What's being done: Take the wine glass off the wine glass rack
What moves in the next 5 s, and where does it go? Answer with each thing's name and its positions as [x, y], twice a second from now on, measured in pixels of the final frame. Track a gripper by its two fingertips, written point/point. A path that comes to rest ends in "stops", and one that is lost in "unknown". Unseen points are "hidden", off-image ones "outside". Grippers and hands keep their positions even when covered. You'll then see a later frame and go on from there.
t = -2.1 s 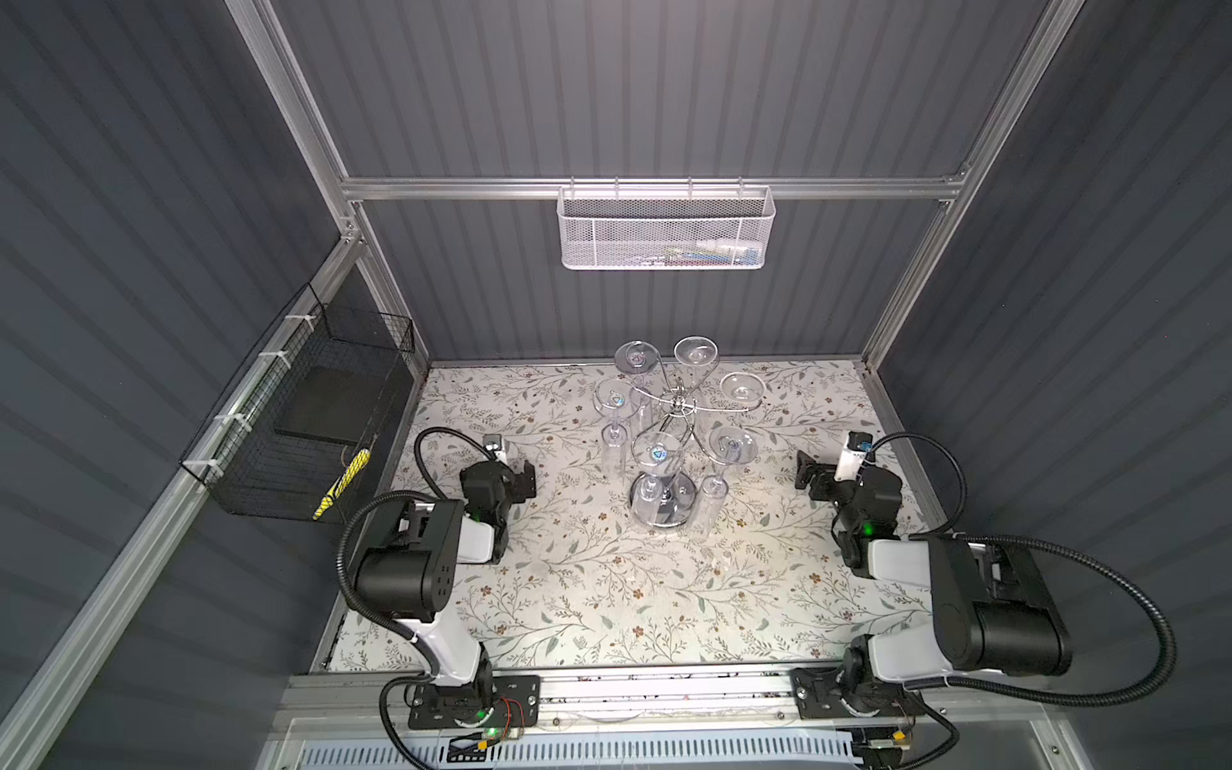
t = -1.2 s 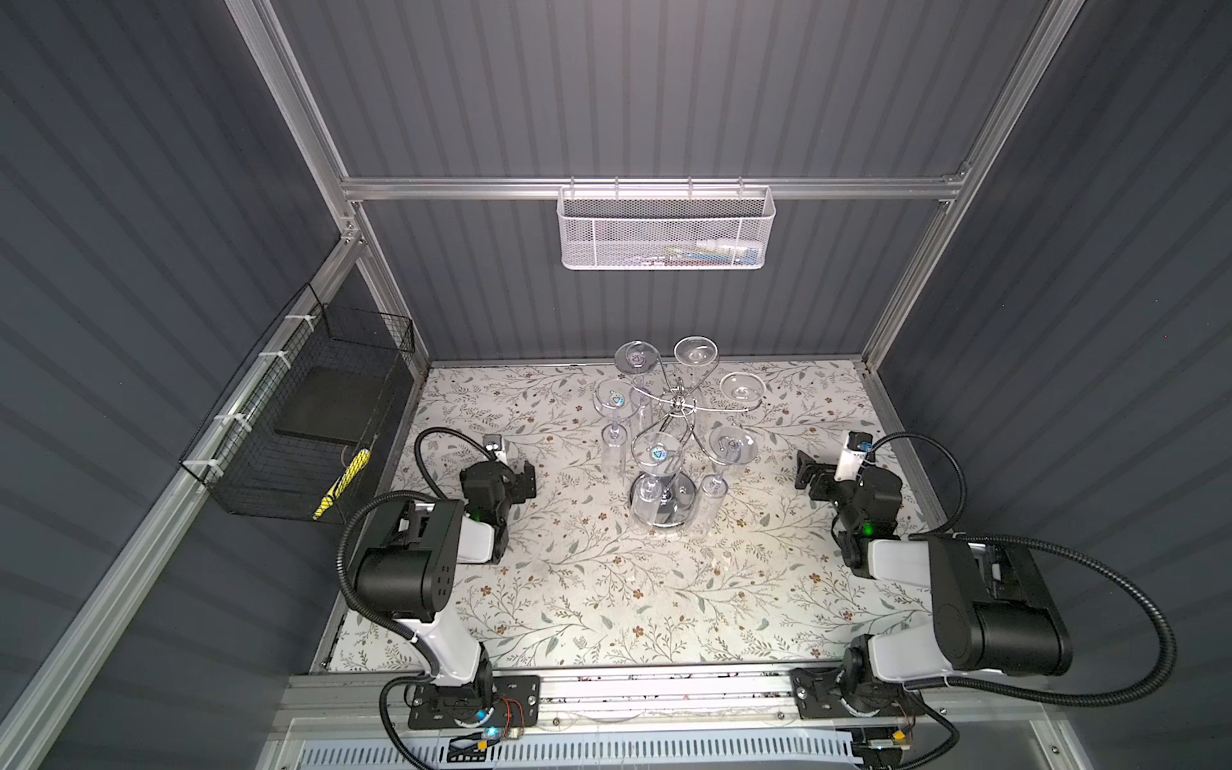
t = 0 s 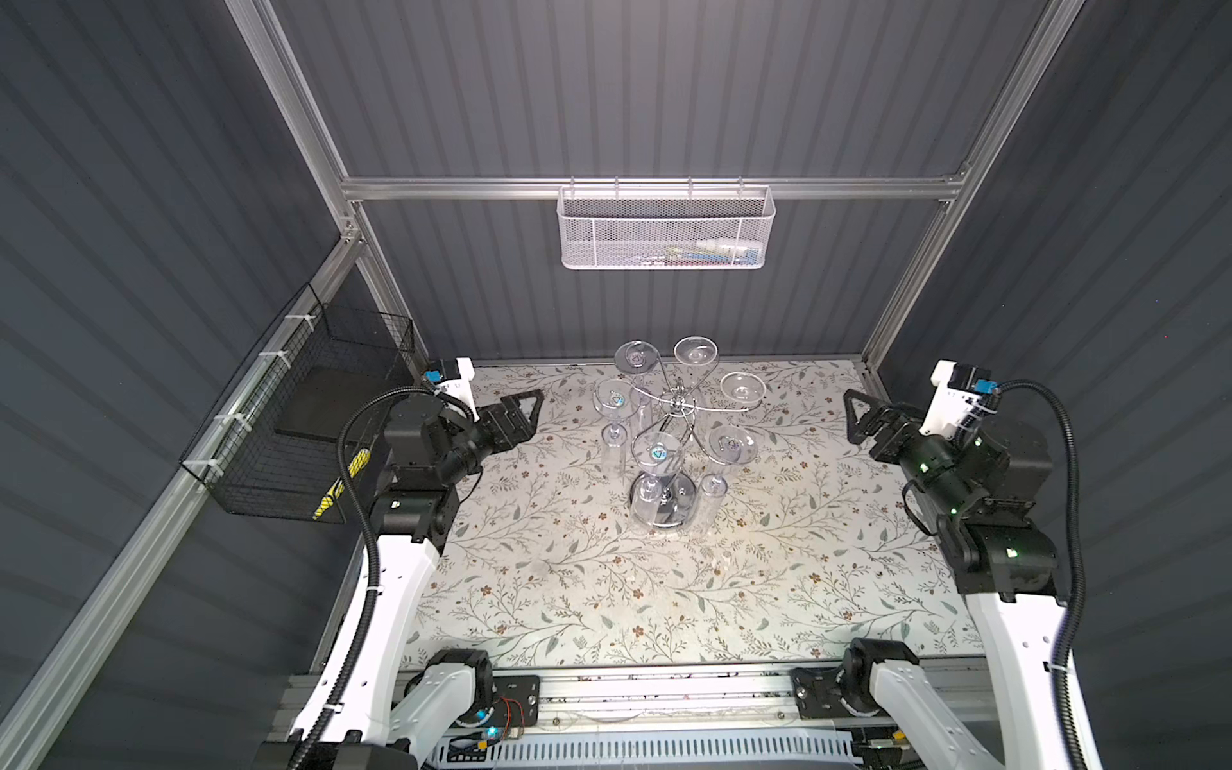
clear champagne flute: [614, 437] [614, 437] [614, 437] [614, 437] [614, 437] [614, 437] [614, 437] [606, 431] [604, 424] [603, 418] [611, 410]
robot's left gripper: [503, 406]/[539, 394] [573, 419]/[591, 403] [586, 420]/[595, 403] [588, 419]/[596, 403] [595, 416]/[601, 402] [607, 417]/[611, 407] [609, 412]/[611, 406] [608, 410]/[610, 407] [606, 406]/[607, 404] [600, 396]/[600, 394] [603, 380]/[603, 378]
robot's right gripper: [848, 393]/[896, 405] [810, 420]/[842, 439] stops

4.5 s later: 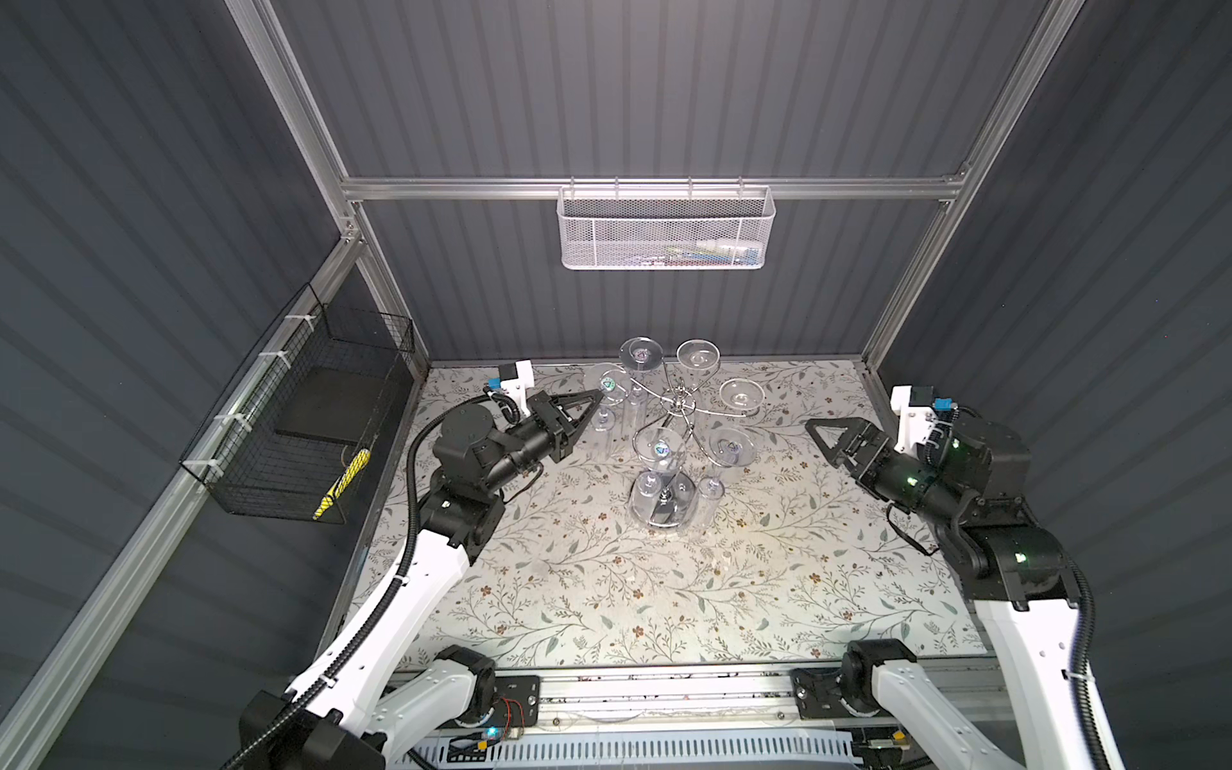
clear champagne flute: [603, 418] [611, 410] [620, 402] [626, 403] [625, 407] [601, 401] [578, 395] [554, 308] [636, 272] [697, 284] [760, 323]
robot's left gripper: [600, 396]/[600, 394] [603, 380]/[603, 378] [617, 374]/[617, 372] [624, 383]/[625, 380] [621, 393]/[621, 391] [604, 418]/[604, 417] [567, 401]/[568, 401] [581, 341]/[583, 343] [661, 351]/[664, 355] [713, 383]/[714, 388] [747, 422]/[747, 427]
robot's right gripper: [809, 423]/[837, 447] [809, 422]/[837, 446] [811, 420]/[839, 445] [813, 420]/[841, 444] [814, 419]/[843, 444] [816, 420]/[844, 444] [822, 424]/[851, 445] [840, 406]/[872, 420] [860, 367]/[889, 381] [837, 352]/[852, 356] [777, 374]/[790, 373]

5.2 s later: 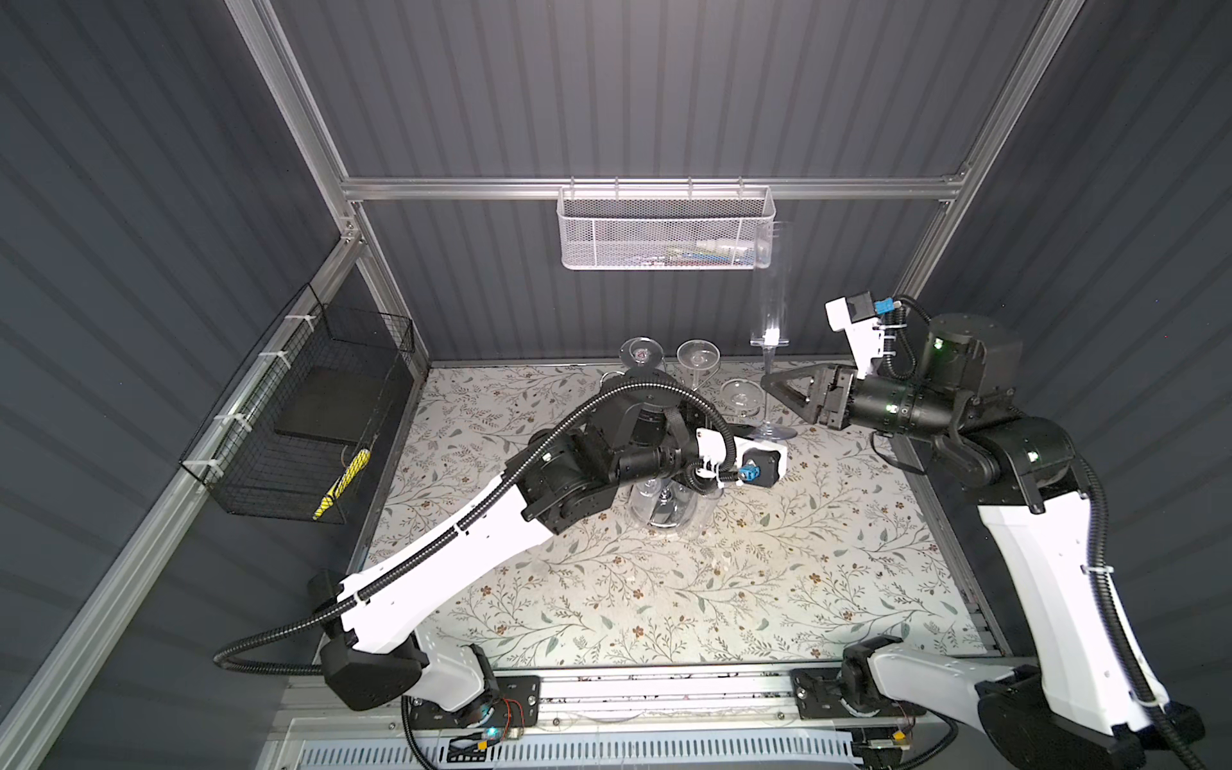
clear champagne flute: [770, 331] [772, 337] [777, 332] [773, 332] [758, 338] [745, 346] [732, 356] [720, 364] [715, 367] [714, 369] [619, 370]
robot's left gripper: [751, 428]/[751, 433] [751, 432]/[751, 437] [750, 415]/[750, 453] [724, 387]/[747, 452] [720, 343]/[761, 408] [721, 324]/[761, 379] [712, 306]/[759, 350] [715, 294]/[750, 314] [721, 293]/[746, 307] [724, 304]/[747, 316] [640, 290]/[669, 307]
robot's right gripper: [762, 381]/[775, 380] [756, 389]/[758, 389] [756, 389]/[759, 389] [769, 379]/[772, 377] [750, 395]/[753, 392] [733, 405]/[737, 401] [726, 415]/[729, 411] [717, 420]/[721, 415] [714, 424]/[717, 419] [703, 437]/[727, 400] [776, 418]/[829, 360]

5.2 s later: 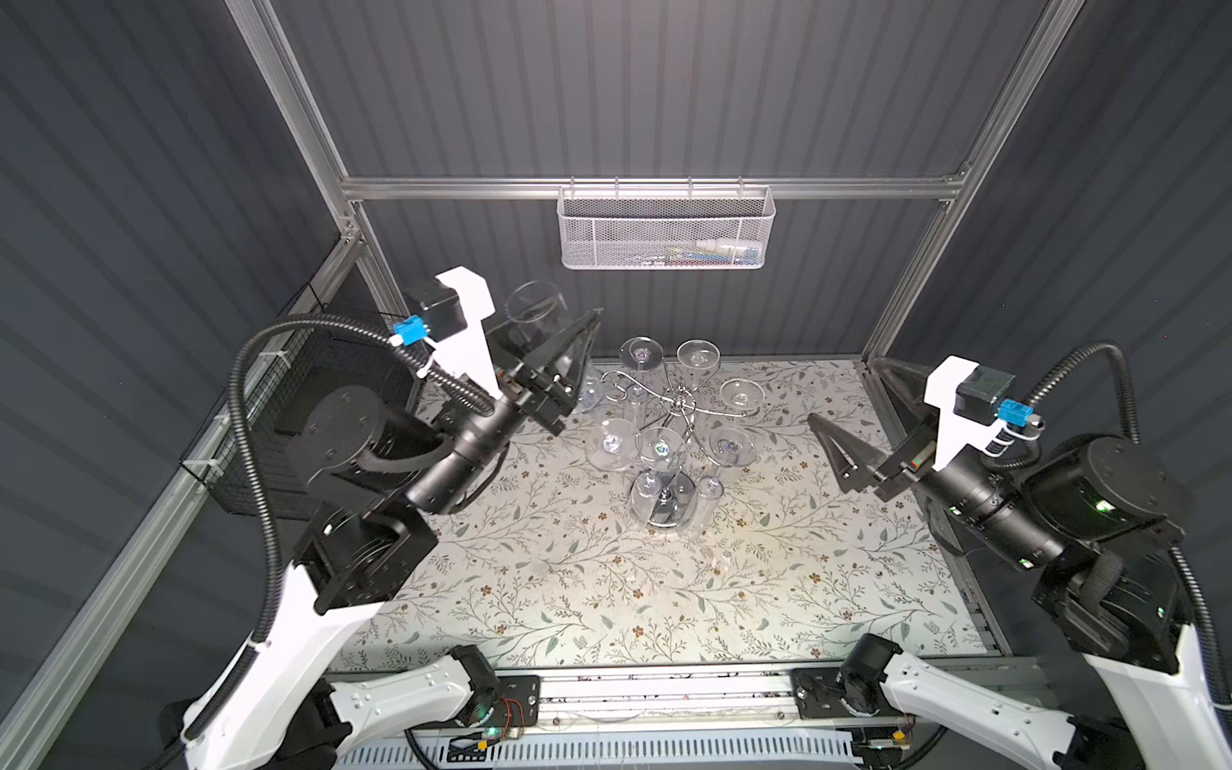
clear champagne flute: [572, 370] [550, 393] [529, 416] [517, 435] [539, 432] [552, 427] [557, 419] [563, 412] stops
robot's left gripper: [567, 299]/[600, 316] [512, 357]/[548, 367] [529, 374]/[563, 381] [503, 371]/[531, 372] [526, 374]/[551, 374] [546, 367]/[568, 367] [549, 364]/[571, 364] [547, 366]/[569, 365] [549, 371]/[571, 370] [546, 372]/[574, 371] [539, 374]/[576, 375]
robot's right gripper: [807, 414]/[868, 359] [809, 426]/[875, 384] [812, 424]/[879, 389] [818, 422]/[887, 388] [827, 420]/[899, 388] [830, 421]/[905, 392] stops

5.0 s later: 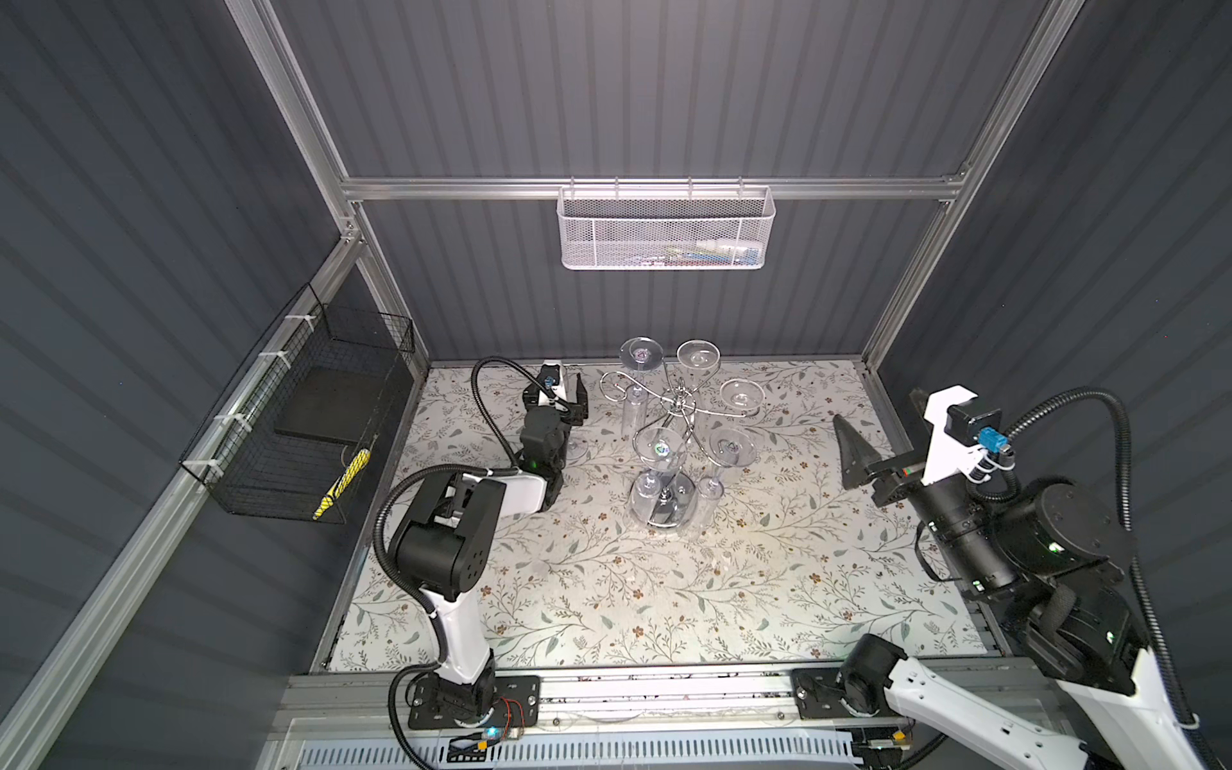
robot's left gripper: [539, 374]/[576, 375] [525, 371]/[568, 371] [500, 382]/[547, 378] [480, 414]/[530, 404] [484, 435]/[532, 423] [483, 444]/[530, 430] stops
robot's right gripper: [834, 415]/[910, 389] [827, 419]/[901, 394] [811, 418]/[879, 396] [762, 409]/[814, 398] [700, 435]/[727, 444] [684, 451]/[694, 462] [680, 454]/[686, 463] [677, 455]/[680, 462] stops

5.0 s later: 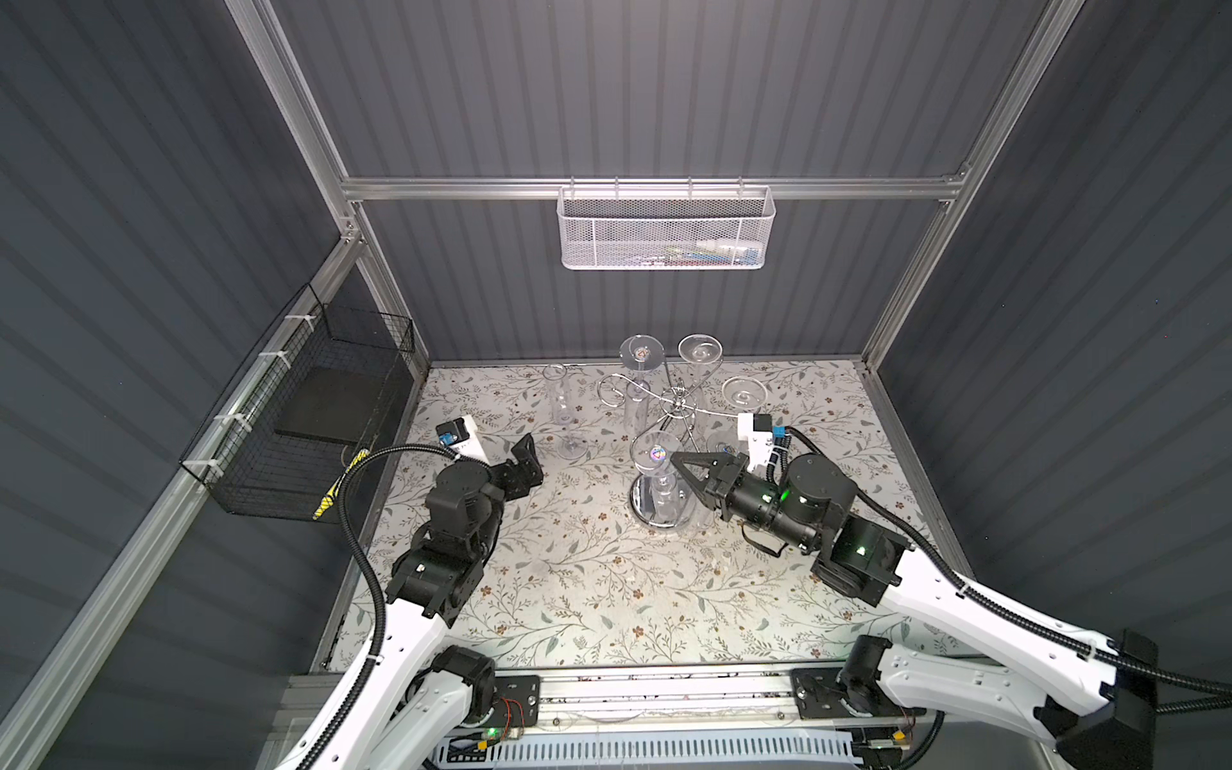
clear champagne flute: [662, 481] [660, 479] [659, 478] [653, 471] [645, 458] [651, 450] [664, 450] [679, 465] [677, 484] [667, 496] [639, 495]
robot's left gripper: [480, 452]/[528, 437] [480, 452]/[528, 437] [480, 452]/[528, 437] [480, 452]/[528, 437] [476, 451]/[526, 437] [472, 452]/[524, 437] [470, 454]/[522, 439] [470, 457]/[521, 441] [462, 454]/[510, 431] [440, 461]/[481, 429] [421, 451]/[459, 414]
robot's right gripper: [674, 456]/[675, 458] [674, 453]/[674, 455] [674, 450]/[675, 452] [670, 446]/[670, 449] [662, 429]/[662, 431] [673, 417]/[672, 419] [690, 420]/[690, 423] [706, 433]/[705, 436] [699, 466]/[699, 468] [688, 492]/[687, 492] [656, 489]/[655, 488]

